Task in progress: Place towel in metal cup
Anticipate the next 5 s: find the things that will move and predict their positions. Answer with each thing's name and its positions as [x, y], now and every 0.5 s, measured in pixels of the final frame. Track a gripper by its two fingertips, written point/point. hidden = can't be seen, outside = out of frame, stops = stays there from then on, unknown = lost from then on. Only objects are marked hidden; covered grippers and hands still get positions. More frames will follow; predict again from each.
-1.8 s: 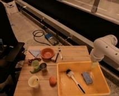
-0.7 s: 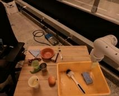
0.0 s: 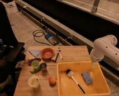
robot's right gripper: [92, 68]/[90, 57] [90, 63]/[87, 52] [79, 52]/[75, 42] [79, 52]/[75, 42] [71, 50]/[66, 40] [59, 50]/[53, 40] [56, 50]/[51, 40] [52, 49]/[47, 40] [42, 51]/[36, 42] [39, 52]/[33, 44] [42, 51]/[36, 43]

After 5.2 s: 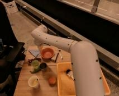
blue-gray folded towel: [35, 53] [35, 53] [35, 53] [35, 53] [35, 53] [34, 52] [33, 51] [34, 48] [40, 49] [45, 53] [46, 57]
robot's right gripper: [41, 51]/[35, 44] [37, 53]/[32, 45] [37, 53]/[32, 45] [38, 55]/[34, 48] [38, 57]/[34, 51] [37, 55]/[36, 53] [36, 52]/[36, 52] [36, 48]/[36, 47] [42, 47]/[42, 46] [50, 51]/[50, 50] [50, 53]/[50, 53]

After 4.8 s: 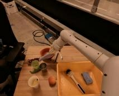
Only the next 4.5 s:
blue-gray folded towel: [46, 57] [46, 57] [46, 57] [45, 60] [44, 62] [42, 62] [40, 62] [42, 63] [46, 64] [49, 64]
robot's right gripper: [50, 53]/[50, 52] [50, 53]/[50, 53] [50, 54]/[50, 53] [51, 56]/[51, 56] [50, 58]/[49, 57] [47, 58]/[47, 58] [47, 62]/[45, 57] [51, 68]/[47, 57] [52, 70]/[47, 57] [50, 70]/[45, 56]

